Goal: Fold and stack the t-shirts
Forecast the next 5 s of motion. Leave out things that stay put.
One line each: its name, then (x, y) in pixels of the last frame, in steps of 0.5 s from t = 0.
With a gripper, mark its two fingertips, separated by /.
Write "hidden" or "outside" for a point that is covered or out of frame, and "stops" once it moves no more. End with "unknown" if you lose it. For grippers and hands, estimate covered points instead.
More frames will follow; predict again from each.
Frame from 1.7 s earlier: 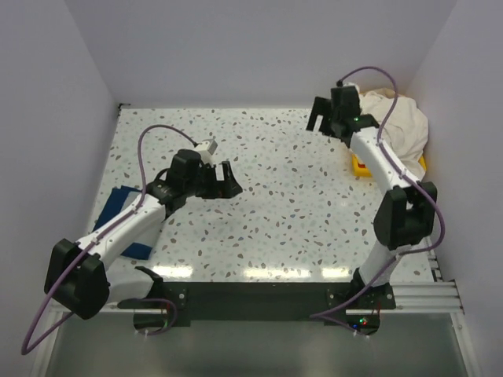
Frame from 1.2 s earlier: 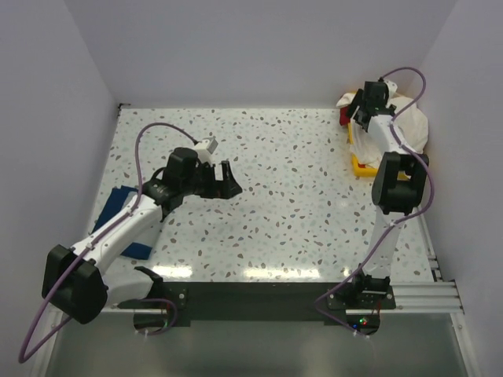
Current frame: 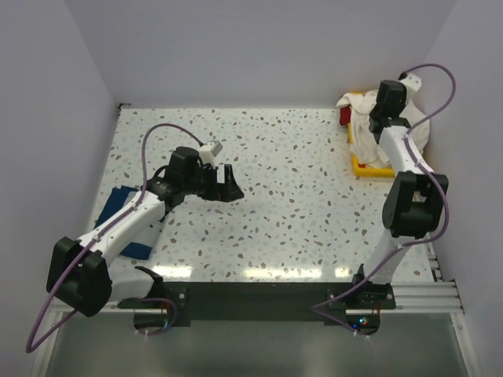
cream t-shirt: (387, 130) (368, 119) (333, 98) (321, 185) (317, 217) (317, 215) (288, 202) (266, 190) (259, 185) (257, 185) (254, 179)
robot's left gripper: (223, 193)/(243, 194) (225, 190)/(245, 190) (225, 188)/(244, 185) (221, 194)/(240, 190) (237, 228)/(256, 229) (262, 229)/(265, 230) (231, 174)/(231, 174) (222, 156)/(222, 156) (218, 145)/(218, 145) (216, 145)/(216, 145) (201, 129)/(201, 129)
robot's right gripper: (385, 111)/(385, 111) (369, 56)/(369, 56) outside (338, 70)/(345, 74) (310, 154)/(326, 158) (314, 191)/(329, 194) (300, 195)/(312, 196) (265, 174)/(277, 173) (261, 180)/(273, 175) (269, 177)/(269, 177) (309, 215)/(310, 215)

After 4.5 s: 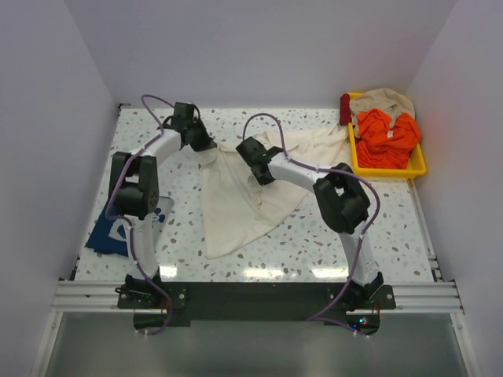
robot's left gripper: (215, 145)/(215, 145) (201, 128)/(201, 128) (192, 123)/(205, 116) (179, 190)/(191, 181) (169, 216)/(179, 205) (161, 213)/(171, 201) (153, 212)/(163, 200) (166, 219)/(177, 208) (172, 233)/(181, 222) (179, 228)/(179, 228) (178, 224)/(178, 224)
robot's right gripper: (271, 178)/(271, 178) (309, 221)/(311, 221) (297, 219)/(308, 220) (262, 199)/(272, 196) (260, 205)/(269, 201) (261, 205)/(270, 201) (264, 209)/(273, 205) (263, 205)/(273, 202) (261, 203)/(271, 199) (259, 200)/(269, 196) (257, 198)/(266, 194)

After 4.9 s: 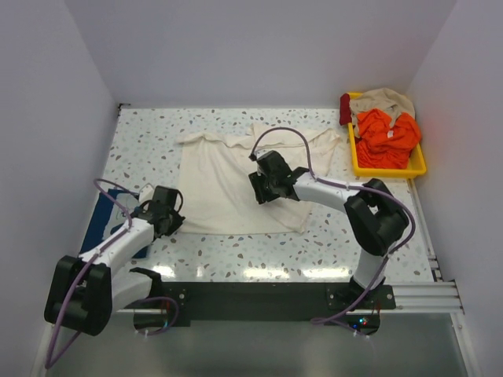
cream t-shirt: (251, 181) (251, 179) (251, 178) (254, 180) (258, 184) (261, 186) (261, 186) (261, 184) (258, 160) (245, 154) (237, 125)
robot's left gripper: (178, 224)/(178, 224) (176, 222)/(176, 222) (175, 217)/(175, 217) (167, 202)/(167, 202) (167, 197)/(167, 197) (170, 197)/(170, 197) (170, 197)/(170, 197) (170, 195)/(170, 195) (140, 120)/(140, 120) (106, 59)/(106, 59) (118, 31)/(118, 31)
robot's right gripper: (257, 198)/(266, 194) (258, 201)/(264, 198) (268, 194)/(268, 194) (329, 218)/(329, 218) (331, 221)/(347, 227) (334, 199)/(344, 204) (332, 200)/(341, 205) (337, 196)/(337, 196) (365, 127)/(365, 127) (399, 87)/(399, 87) (353, 40)/(353, 40)

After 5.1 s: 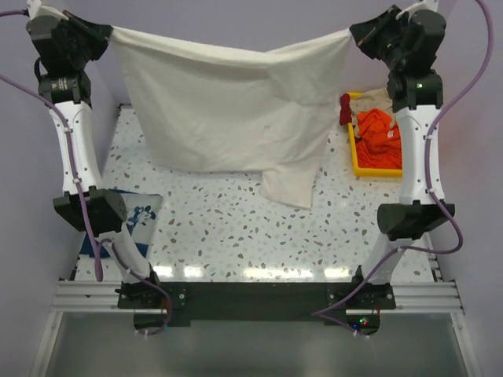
cream t-shirt: (238, 111) (245, 96) (252, 152) (253, 159) (253, 159) (253, 160) (252, 163) (252, 166) (250, 160) (251, 154) (251, 152)
robot's left gripper: (106, 24)/(106, 24) (104, 77)/(104, 77) (158, 174)/(158, 174) (157, 187)/(157, 187) (155, 189)/(155, 189) (155, 189)/(155, 189) (155, 191)/(155, 191) (147, 192)/(147, 192) (158, 172)/(158, 172) (161, 165)/(161, 165) (162, 162)/(162, 162)
robot's right gripper: (355, 24)/(355, 24) (357, 71)/(357, 71) (338, 174)/(338, 174) (334, 189)/(346, 198) (318, 222)/(327, 228) (315, 226)/(322, 230) (319, 224)/(319, 224) (322, 232)/(322, 232) (309, 187)/(309, 187) (307, 164)/(307, 164) (316, 152)/(316, 152)

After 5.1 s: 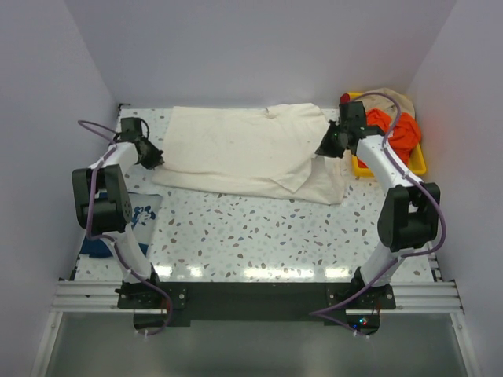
robot's left gripper: (162, 162)/(162, 162) (159, 161)/(159, 161) (160, 159)/(160, 159) (162, 159)/(162, 159) (162, 157)/(162, 157) (162, 158)/(162, 158) (160, 157)/(160, 157) (157, 159)/(163, 150) (155, 156)/(161, 148) (165, 166)/(170, 159) (165, 168)/(169, 163)
robot's right gripper: (318, 151)/(318, 151) (323, 156)/(323, 156) (326, 156)/(326, 156) (325, 155)/(325, 155) (322, 150)/(322, 150) (319, 145)/(319, 145) (320, 146)/(320, 146) (317, 144)/(326, 149) (304, 170)/(315, 175) (299, 171)/(308, 175) (300, 171)/(303, 172)

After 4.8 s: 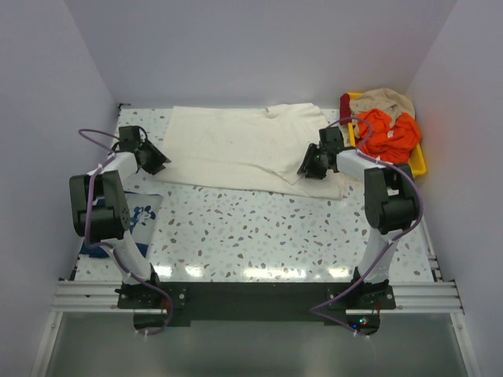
robot's left gripper: (165, 166)/(169, 161) (164, 168)/(168, 163) (164, 169)/(168, 164) (165, 169)/(169, 164) (166, 169)/(170, 164) (166, 169)/(170, 164) (166, 170)/(170, 165) (166, 171)/(171, 164) (155, 176)/(162, 168) (159, 185)/(165, 177) (157, 182)/(159, 179)
robot's right gripper: (299, 172)/(306, 175) (300, 165)/(300, 165) (292, 142)/(292, 142) (289, 148)/(298, 151) (290, 153)/(298, 155) (289, 156)/(291, 156) (275, 146)/(275, 146) (261, 148)/(271, 149) (283, 136)/(297, 139) (309, 179)/(320, 184) (320, 185)/(330, 191)

